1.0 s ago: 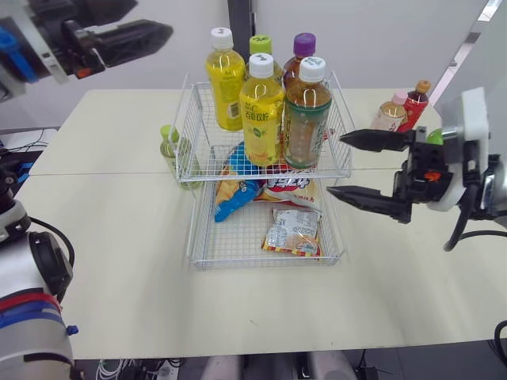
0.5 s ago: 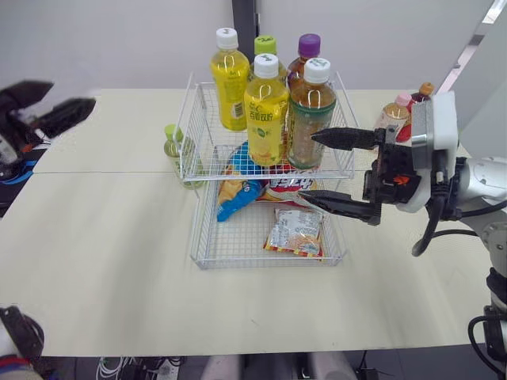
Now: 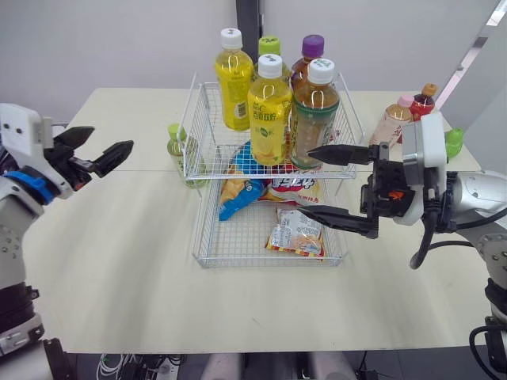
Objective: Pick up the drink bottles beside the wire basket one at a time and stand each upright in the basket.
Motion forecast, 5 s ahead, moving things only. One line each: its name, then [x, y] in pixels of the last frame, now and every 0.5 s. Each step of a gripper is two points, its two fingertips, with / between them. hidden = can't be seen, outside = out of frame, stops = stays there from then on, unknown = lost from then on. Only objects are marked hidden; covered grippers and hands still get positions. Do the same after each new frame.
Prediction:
pale green drink bottle with green cap: [187, 157] [189, 157] [186, 157] [185, 158] [173, 159] [143, 137] [121, 91] [142, 79] [184, 94] [218, 106] [220, 110]
left gripper: [94, 127]/[133, 142] [136, 121]/[172, 130] [154, 122]/[189, 129] [164, 124]/[192, 128] [157, 124]/[180, 129] [122, 88]/[151, 98] [97, 26]/[126, 35] [124, 11]/[150, 21] [176, 28]/[200, 45] [217, 43]/[240, 65] [216, 47]/[239, 74]
right gripper: [307, 153]/[296, 207] [303, 144]/[288, 195] [302, 143]/[286, 192] [302, 141]/[286, 188] [306, 134]/[288, 181] [348, 128]/[335, 182] [372, 128]/[364, 187] [370, 126]/[360, 183] [369, 120]/[356, 175] [369, 115]/[353, 169] [370, 115]/[353, 169]

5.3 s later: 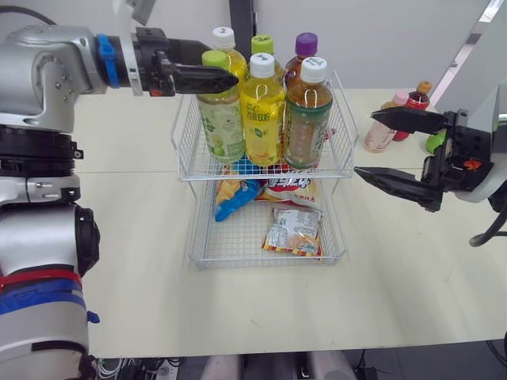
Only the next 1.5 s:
left gripper: [215, 49]/[238, 80] [165, 31]/[186, 59] [83, 61]/[119, 82] [72, 149]/[116, 155]
right gripper: [370, 115]/[353, 169] [374, 110]/[357, 165] [413, 112]/[391, 157] [443, 142]/[413, 171]

